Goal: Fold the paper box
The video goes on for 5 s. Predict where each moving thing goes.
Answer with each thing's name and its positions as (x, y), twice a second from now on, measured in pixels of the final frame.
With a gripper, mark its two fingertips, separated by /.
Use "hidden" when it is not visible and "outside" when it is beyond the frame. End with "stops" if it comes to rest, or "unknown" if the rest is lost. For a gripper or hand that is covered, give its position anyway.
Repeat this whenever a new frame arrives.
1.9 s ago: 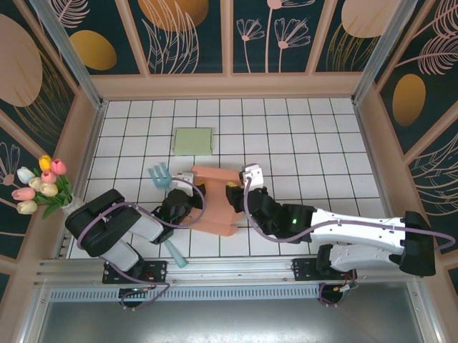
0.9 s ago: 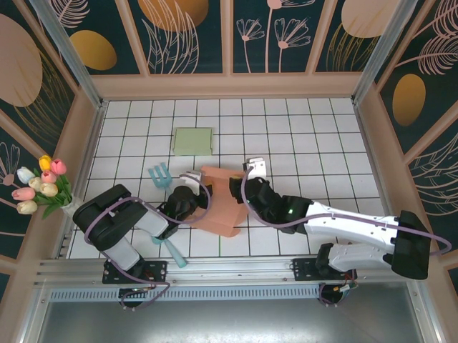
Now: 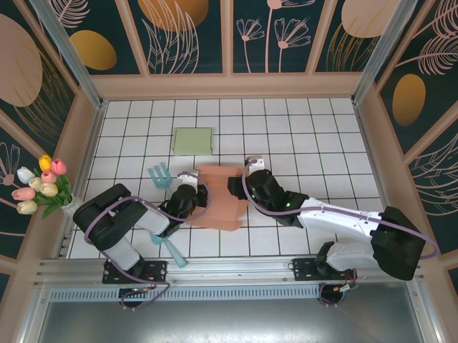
robot's right gripper: (231, 178)/(243, 176) (226, 179)/(236, 177) (230, 181)/(239, 179) (248, 186)/(260, 182) (273, 174)/(290, 170) (260, 185)/(274, 178) (251, 190)/(262, 182) (250, 188)/(262, 181) (249, 185)/(261, 179) (249, 180)/(258, 176) (244, 184)/(252, 180)

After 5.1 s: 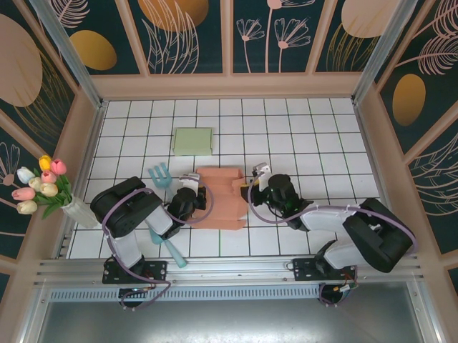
salmon pink paper box: (218, 198) (218, 197) (220, 194) (224, 193) (229, 192) (231, 193) (234, 194) (236, 195) stops
robot's left gripper: (202, 185)/(203, 186) (201, 185)/(203, 185) (203, 184)/(204, 184) (205, 185)/(206, 185) (207, 183)/(209, 183) (209, 187)/(211, 187) (215, 190)/(217, 189) (219, 189)/(220, 189) (218, 188)/(219, 188) (218, 188)/(220, 187) (215, 185)/(217, 185)
robot's right gripper: (242, 185)/(251, 181) (236, 188)/(246, 183) (236, 182)/(246, 178) (240, 177)/(248, 175) (248, 171)/(250, 171) (248, 175)/(257, 174) (247, 168)/(256, 166) (257, 166)/(260, 166) (254, 172)/(264, 171) (259, 174)/(261, 173) (251, 176)/(264, 173)

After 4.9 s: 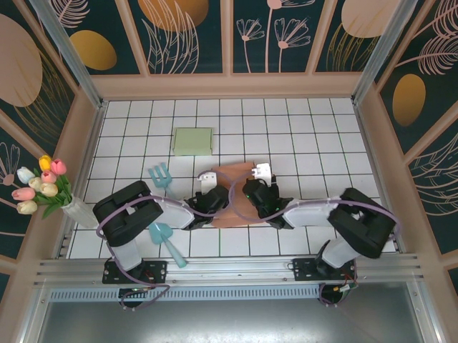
salmon pink paper box: (237, 194) (244, 189) (240, 189) (237, 189) (234, 188) (234, 187) (233, 186) (233, 186) (234, 186) (245, 188) (260, 182)
robot's left gripper: (216, 187)/(217, 187) (222, 176)/(224, 176) (231, 179)/(232, 180) (228, 172)/(233, 178) (223, 147)/(235, 155) (192, 193)/(208, 193) (193, 195)/(209, 193) (193, 194)/(209, 191) (192, 193)/(209, 190) (192, 194)/(209, 191) (204, 193)/(220, 190)
robot's right gripper: (254, 177)/(267, 176) (271, 165)/(288, 164) (282, 175)/(298, 173) (281, 176)/(297, 174) (283, 177)/(299, 176) (271, 181)/(287, 179) (255, 175)/(272, 173) (260, 175)/(276, 175) (244, 173)/(268, 170) (256, 172)/(277, 173) (279, 178)/(292, 183)

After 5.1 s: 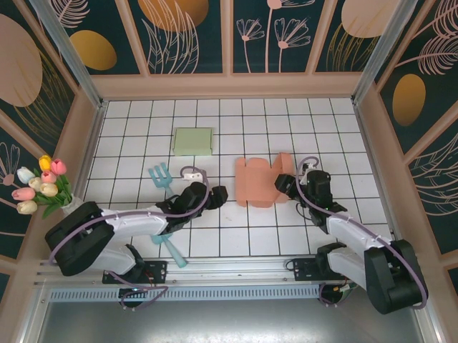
salmon pink paper box: (263, 181) (266, 181) (263, 181) (266, 180) (253, 173) (241, 171) (247, 188) (251, 202) (252, 204) (252, 206) (252, 208)
robot's left gripper: (208, 193)/(224, 190) (221, 191)/(235, 188) (217, 184)/(230, 181) (233, 188)/(242, 187) (230, 175)/(231, 175) (209, 158)/(210, 159) (228, 181)/(228, 181) (234, 188)/(234, 188) (232, 189)/(233, 190) stops
robot's right gripper: (278, 178)/(290, 183) (283, 180)/(290, 185) (282, 180)/(290, 185) (282, 180)/(290, 185) (279, 171)/(293, 176) (276, 155)/(292, 154) (280, 154)/(299, 146) (272, 169)/(283, 151) (277, 173)/(286, 154) (280, 172)/(291, 153) (269, 186)/(275, 165)

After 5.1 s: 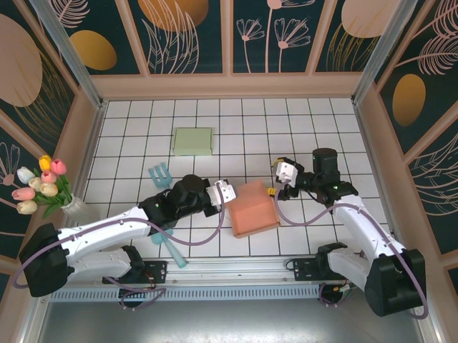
salmon pink paper box: (252, 209) (245, 217) (246, 217) (245, 217) (247, 215) (250, 209) (253, 203) (252, 207) (251, 210) (249, 213) (246, 213)
robot's right gripper: (266, 188)/(271, 167) (261, 196)/(262, 180) (261, 196)/(263, 179) (260, 196)/(261, 178) (264, 191)/(267, 171) (268, 182)/(274, 162) (269, 184)/(275, 163) (266, 188)/(271, 168) (262, 197)/(263, 178) (259, 199)/(259, 191) (258, 195)/(258, 195)

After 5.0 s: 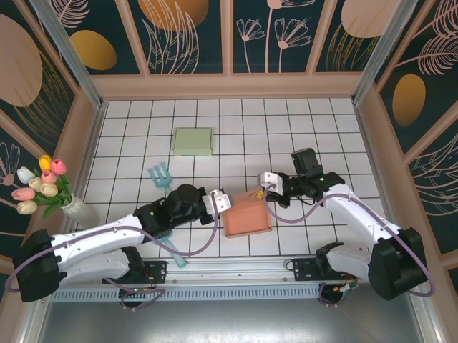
salmon pink paper box: (246, 213) (237, 188) (232, 180) (231, 183) (232, 187) (231, 192) (228, 190) (228, 189) (232, 191) stops
robot's left gripper: (227, 197)/(228, 199) (167, 165)/(179, 166) (174, 163)/(184, 163) (193, 159)/(201, 160) (210, 172)/(217, 173) (207, 179)/(213, 180) (202, 189)/(209, 190) (188, 175)/(200, 175) (199, 176)/(213, 177) (199, 181)/(212, 182) (198, 185)/(210, 186)
robot's right gripper: (258, 195)/(258, 194) (257, 173)/(257, 173) (255, 175)/(255, 175) (253, 176)/(253, 176) (253, 180)/(253, 179) (248, 188)/(248, 188) (248, 189)/(248, 189) (248, 194)/(248, 191) (252, 202)/(251, 194) (259, 209)/(258, 181) (256, 157)/(283, 147)

